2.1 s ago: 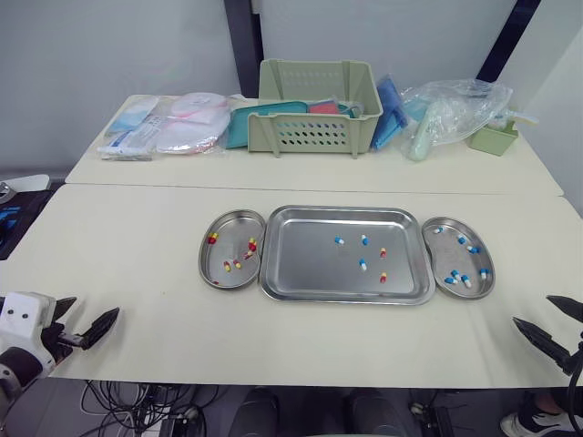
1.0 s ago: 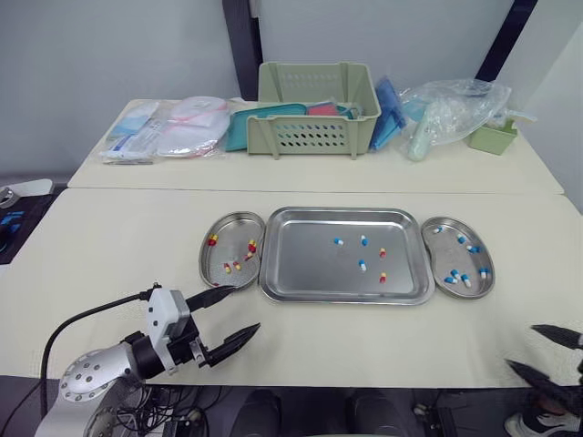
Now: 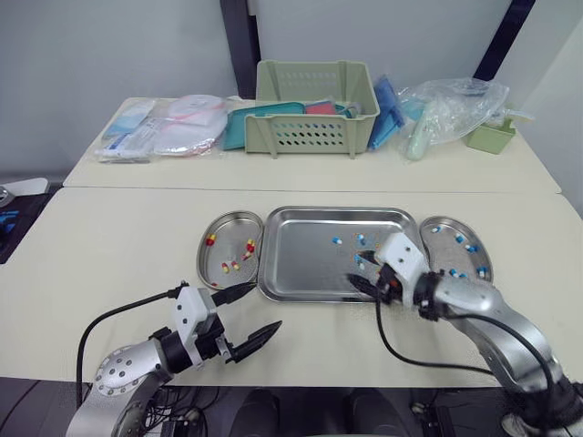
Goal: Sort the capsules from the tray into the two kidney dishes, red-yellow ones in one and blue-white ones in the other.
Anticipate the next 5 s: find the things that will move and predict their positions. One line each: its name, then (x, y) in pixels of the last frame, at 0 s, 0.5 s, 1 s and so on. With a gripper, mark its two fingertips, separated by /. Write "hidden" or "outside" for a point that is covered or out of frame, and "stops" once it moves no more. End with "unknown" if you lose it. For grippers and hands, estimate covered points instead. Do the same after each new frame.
blue-white capsule: (339, 240) (339, 240) (338, 237) (377, 240) (454, 256) (453, 271) (448, 268) (440, 277) (440, 274) stops
left gripper: (258, 283)/(282, 320) (260, 283)/(285, 321) (262, 283)/(287, 320) (269, 283)/(291, 326) (280, 283)/(297, 336) (269, 277)/(287, 326) (193, 268)/(223, 299) (91, 317)/(130, 331) (151, 307)/(184, 331) (212, 297)/(238, 331) (251, 291)/(273, 330)
right gripper: (359, 253)/(346, 275) (342, 236)/(329, 251) (338, 234)/(331, 243) (376, 237)/(373, 241) (458, 251)/(453, 255) (481, 256)/(467, 264) (500, 265)/(471, 289) (534, 302)/(510, 334) (505, 305)/(484, 341) (477, 309)/(458, 348) (420, 288)/(402, 322)

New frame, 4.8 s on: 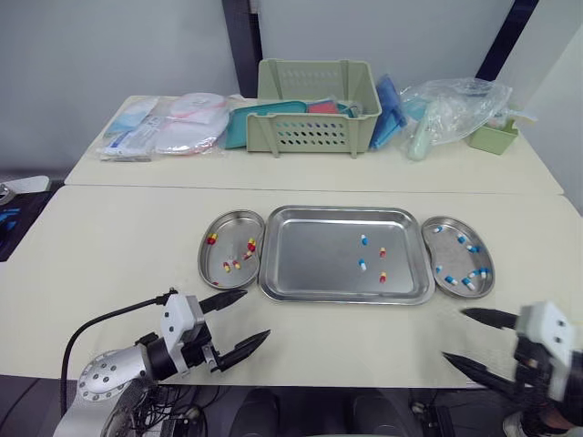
blue-white capsule: (363, 264) (363, 264) (363, 264) (369, 266) (402, 274) (436, 282) (456, 287) (457, 287) (457, 287) (457, 287) hidden
left gripper: (248, 291)/(271, 330) (255, 290)/(277, 329) (258, 288)/(281, 327) (261, 286)/(285, 324) (266, 282)/(289, 325) (270, 277)/(292, 325) (229, 285)/(255, 328) (122, 309)/(156, 334) (170, 303)/(201, 333) (249, 291)/(274, 330) (255, 289)/(280, 327)
right gripper: (460, 310)/(442, 352) (377, 265)/(360, 287) (363, 260)/(352, 269) (370, 259)/(366, 265) (414, 256)/(398, 263) (458, 252)/(429, 261) (498, 258)/(466, 274) (531, 277)/(509, 308) (541, 292)/(522, 327) (544, 309)/(527, 346) (444, 283)/(421, 315)

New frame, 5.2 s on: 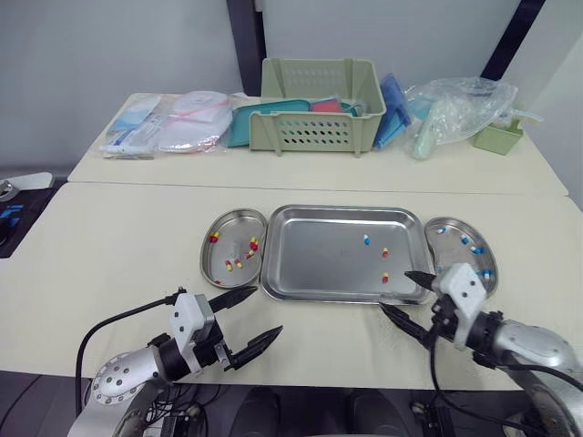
blue-white capsule: (364, 239) (364, 239) (364, 239) hidden hidden hidden (462, 251) (467, 261) (472, 269) stops
left gripper: (258, 288)/(282, 326) (263, 290)/(289, 328) (262, 290)/(288, 328) (268, 290)/(292, 332) (284, 293)/(301, 347) (281, 288)/(298, 340) (278, 282)/(295, 333) (160, 281)/(187, 311) (88, 310)/(120, 334) (126, 300)/(155, 328) (206, 279)/(230, 313)
right gripper: (404, 272)/(379, 303) (379, 231)/(359, 243) (365, 231)/(354, 242) (374, 235)/(370, 241) (430, 237)/(422, 243) (464, 240)/(440, 252) (497, 243)/(459, 260) (534, 270)/(506, 302) (554, 295)/(535, 332) (516, 298)/(494, 335) (468, 296)/(443, 333)

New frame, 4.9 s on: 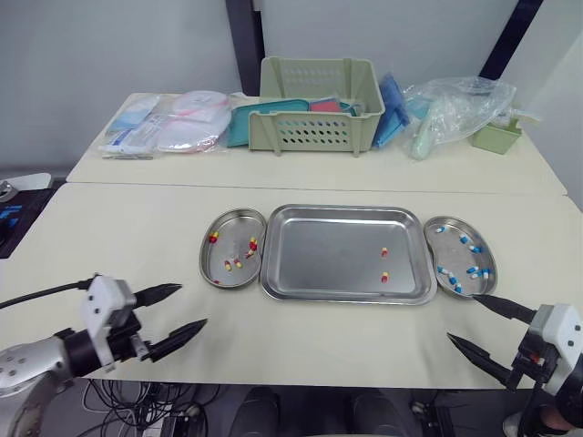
red-yellow capsule: (383, 277) (383, 277) (383, 277) (383, 277) (384, 277) (373, 270) (324, 247) hidden hidden (240, 246) (240, 246)
left gripper: (182, 286)/(208, 319) (302, 250)/(320, 290) (363, 253)/(371, 280) (379, 260)/(383, 286) (388, 266)/(392, 289) (378, 265)/(379, 273) (310, 241)/(313, 250) (233, 235)/(243, 244) (203, 236)/(227, 254) (126, 282)/(153, 299) (106, 306)/(138, 326)
right gripper: (472, 296)/(447, 332) (450, 298)/(425, 335) (443, 300)/(417, 335) (452, 310)/(425, 344) (451, 306)/(423, 339) (439, 298)/(412, 332) (402, 288)/(385, 334) (374, 280)/(363, 328) (397, 278)/(383, 322) (496, 277)/(472, 312) (530, 285)/(505, 317)

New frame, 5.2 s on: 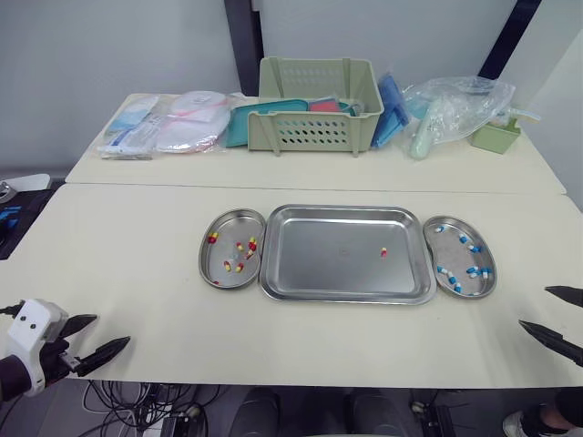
red-yellow capsule: (383, 252) (383, 252) (383, 252) (383, 252) (383, 252) (384, 252) (399, 245) (407, 235) (388, 238) stops
left gripper: (97, 316)/(131, 337) (125, 305)/(156, 327) (221, 274)/(242, 307) (326, 239)/(342, 275) (373, 232)/(387, 266) (385, 242)/(394, 266) (387, 242)/(390, 250) (378, 227)/(380, 231) (371, 220)/(374, 227) (377, 222)/(385, 238) (380, 224)/(391, 243)
right gripper: (544, 289)/(518, 320) (465, 292)/(435, 324) (424, 290)/(392, 319) (415, 290)/(382, 316) (412, 293)/(377, 316) (411, 293)/(374, 315) (412, 291)/(375, 312) (415, 288)/(379, 310) (417, 285)/(381, 308) (419, 284)/(383, 306) (425, 282)/(387, 302)

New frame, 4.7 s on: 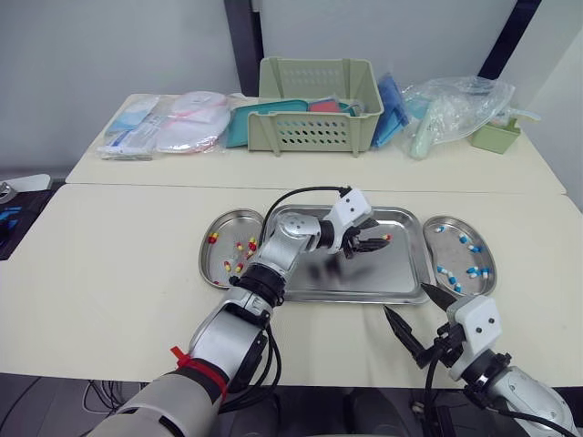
left gripper: (379, 223)/(390, 242) (381, 225)/(392, 244) (291, 227)/(303, 245) (164, 289)/(190, 308) (145, 301)/(176, 321) (154, 296)/(186, 317) (181, 281)/(212, 306) (276, 238)/(301, 270) (350, 226)/(372, 256) (377, 224)/(394, 251) (385, 227)/(397, 252)
right gripper: (420, 283)/(383, 305) (428, 281)/(390, 300) (483, 283)/(447, 309) (548, 286)/(519, 315) (533, 291)/(504, 320) (497, 297)/(467, 325) (466, 301)/(434, 328) (453, 301)/(418, 327) (444, 307)/(409, 331) (439, 302)/(402, 322) (436, 299)/(397, 318)

